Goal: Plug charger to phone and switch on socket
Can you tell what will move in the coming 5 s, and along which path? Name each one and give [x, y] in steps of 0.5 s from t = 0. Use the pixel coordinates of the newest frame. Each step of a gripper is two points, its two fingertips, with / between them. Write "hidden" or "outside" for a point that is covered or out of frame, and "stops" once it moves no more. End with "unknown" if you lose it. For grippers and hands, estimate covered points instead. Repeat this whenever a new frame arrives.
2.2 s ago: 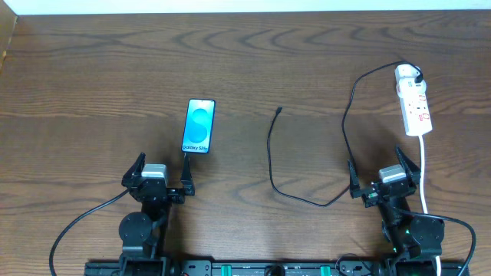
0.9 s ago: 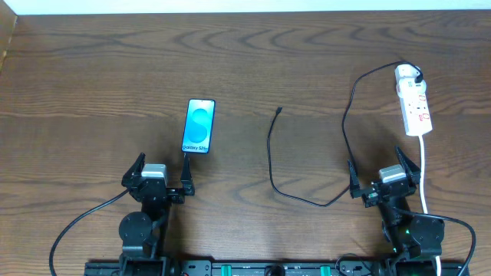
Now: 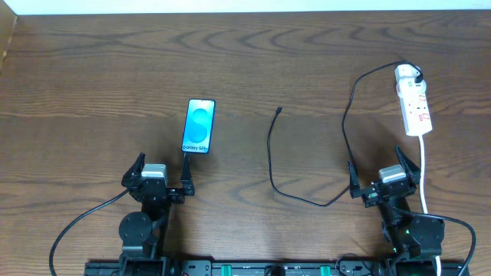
left gripper: [143, 153]/[186, 154] [143, 153]/[186, 154] [143, 153]/[186, 154] [143, 153]/[186, 154] [143, 151]/[188, 152] [145, 130]/[192, 130] [146, 107]/[194, 108] [147, 88]/[195, 89] [157, 90]/[203, 92] [168, 104]/[212, 105] [173, 112]/[215, 113]

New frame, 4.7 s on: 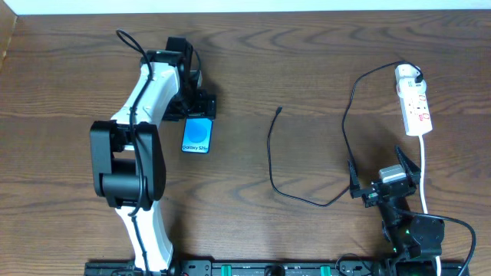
left gripper: [170, 108]/[214, 110] [174, 114]/[216, 116] [176, 117]/[217, 118] [178, 117]/[219, 119] [180, 118]/[219, 120] [182, 118]/[217, 120] [184, 119]/[216, 121] [184, 120]/[214, 121] [184, 122]/[214, 122] [183, 123]/[213, 122] [188, 125]/[218, 119]

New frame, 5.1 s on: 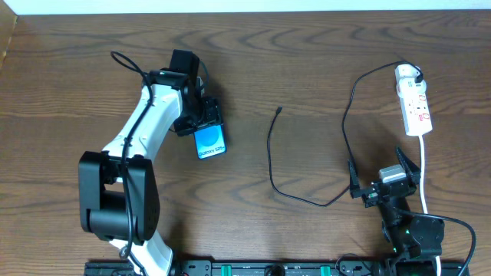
blue-screen smartphone: [206, 131] [211, 127] [216, 117] [221, 112] [222, 110] [222, 110] [221, 110] [213, 113] [197, 121] stops
left gripper: [189, 125]/[219, 118] [194, 132]/[219, 113] [215, 130]/[226, 98] [224, 128]/[229, 93] [226, 127]/[229, 92] [226, 127]/[229, 92] [225, 127]/[229, 92] [214, 130]/[220, 96] [189, 136]/[202, 106] stops
right gripper: [349, 160]/[397, 146] [349, 160]/[397, 146] [349, 160]/[397, 146] [349, 160]/[397, 146] [349, 160]/[397, 146] [349, 160]/[397, 146] [349, 160]/[397, 146] [349, 160]/[397, 146] [349, 160]/[397, 146] [350, 160]/[397, 146] [343, 154]/[389, 138]

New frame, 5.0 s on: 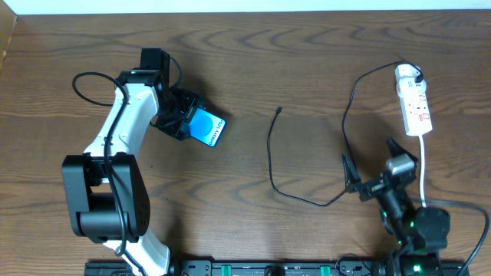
blue-screen smartphone: [197, 123] [197, 122] [197, 120] [199, 118] [201, 117] [203, 116] [205, 115] [206, 115] [206, 115] [206, 114] [209, 110]
left gripper: [186, 136]/[202, 107] [187, 136]/[203, 107] [190, 134]/[202, 103] [193, 133]/[203, 102] [197, 132]/[206, 101] [203, 132]/[210, 100] [205, 131]/[213, 99] [206, 131]/[213, 99] [206, 131]/[213, 99] [207, 131]/[213, 97] [208, 133]/[216, 92]
right gripper: [343, 154]/[389, 138] [330, 99]/[370, 76] [282, 82]/[278, 76] [249, 103]/[245, 97] [234, 110]/[231, 106] [226, 113]/[223, 108] [215, 118]/[211, 113] [213, 120]/[209, 117] [213, 119]/[210, 116] [213, 118]/[210, 115] [214, 113]/[212, 110]

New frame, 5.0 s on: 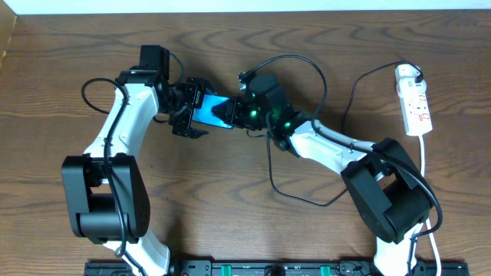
blue-screen smartphone: [209, 110] [217, 95] [225, 80] [232, 65] [230, 56] [226, 54] [222, 54] [222, 54] [222, 55] [217, 58] [205, 67]
left gripper: [208, 133]/[216, 92] [211, 115]/[222, 74] [215, 96]/[228, 57] [219, 77]/[234, 39] [215, 67]/[228, 35] [213, 62]/[225, 33] [214, 58]/[224, 35] [215, 51]/[223, 42] [217, 49]/[223, 42] [212, 52]/[217, 46] [202, 60]/[208, 54]
right gripper: [214, 113]/[212, 110] [220, 98]/[218, 94] [226, 83]/[225, 78] [232, 68]/[231, 62] [232, 62]/[231, 56] [228, 60]/[227, 54] [223, 60]/[222, 53] [223, 59]/[223, 52] [227, 60]/[226, 49] [251, 67]/[249, 48] [286, 96]/[278, 84]

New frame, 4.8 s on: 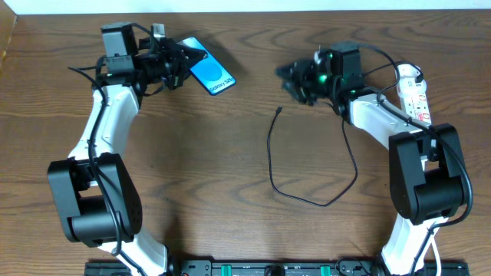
blue-screen smartphone: [206, 66] [204, 69] [198, 68] [192, 66] [189, 65] [189, 65] [189, 62] [188, 60] [187, 61] [186, 58] [183, 51]
black charging cable: [344, 130] [344, 130] [344, 130] [344, 130] [344, 130] [343, 130] [343, 130] [341, 129] [338, 128] [335, 128] [332, 126]
left gripper: [202, 60]/[207, 54] [203, 61]/[209, 55] [196, 60]/[202, 54] [189, 59]/[195, 53] [185, 58]/[190, 52] [185, 58]/[190, 52] [185, 55]/[190, 49] [187, 52]/[192, 46] [188, 52]/[193, 45] [188, 49]/[192, 43] [187, 42]/[191, 36]
right gripper: [282, 84]/[276, 71] [292, 113]/[281, 104] [288, 115]/[276, 108] [284, 117]/[272, 111] [278, 117]/[270, 113] [269, 115]/[263, 112] [257, 109]/[252, 106] [242, 111]/[239, 106] [228, 114]/[224, 110] [219, 115]/[216, 111] [215, 110]/[212, 106]

